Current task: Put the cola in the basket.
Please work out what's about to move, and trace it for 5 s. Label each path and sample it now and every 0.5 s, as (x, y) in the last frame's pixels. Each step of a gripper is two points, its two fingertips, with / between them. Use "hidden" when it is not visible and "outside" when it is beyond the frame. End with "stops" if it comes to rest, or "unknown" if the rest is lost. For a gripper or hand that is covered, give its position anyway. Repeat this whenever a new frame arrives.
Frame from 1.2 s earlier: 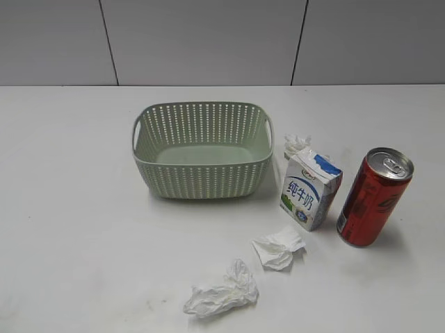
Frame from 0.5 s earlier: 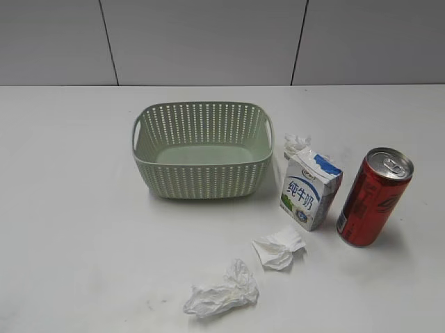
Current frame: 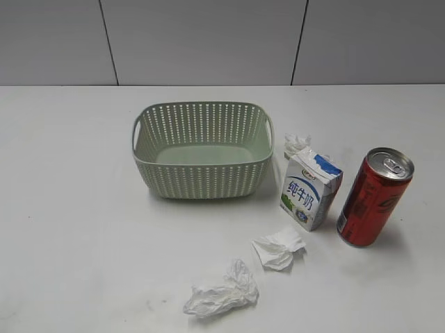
red cola can: (375, 197) (375, 197) (375, 197) (375, 197) (375, 197) (375, 197) (375, 197) (395, 149) (316, 122) (237, 94) (217, 108)
robot's right gripper: outside outside (398, 158)/outside (373, 154)/(428, 150) (354, 187)/(404, 182) (354, 190)/(397, 187) (356, 189)/(396, 188) (375, 131)/(416, 125) (335, 24)/(374, 26) (214, 64)/(249, 63) (204, 125)/(234, 116)

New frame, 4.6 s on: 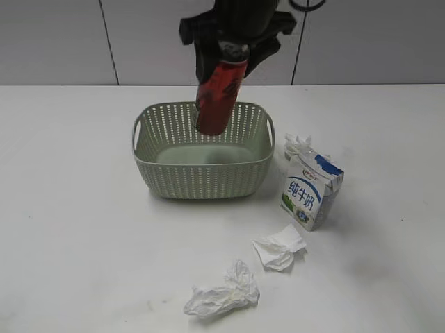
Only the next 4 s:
red cola can: (221, 89) (216, 113) (212, 133) stops
robot's right gripper: (203, 79)/(237, 75) (204, 126)/(234, 117) (193, 127)/(229, 116) (184, 47)/(225, 40) (279, 4)/(317, 6) outside outside outside outside

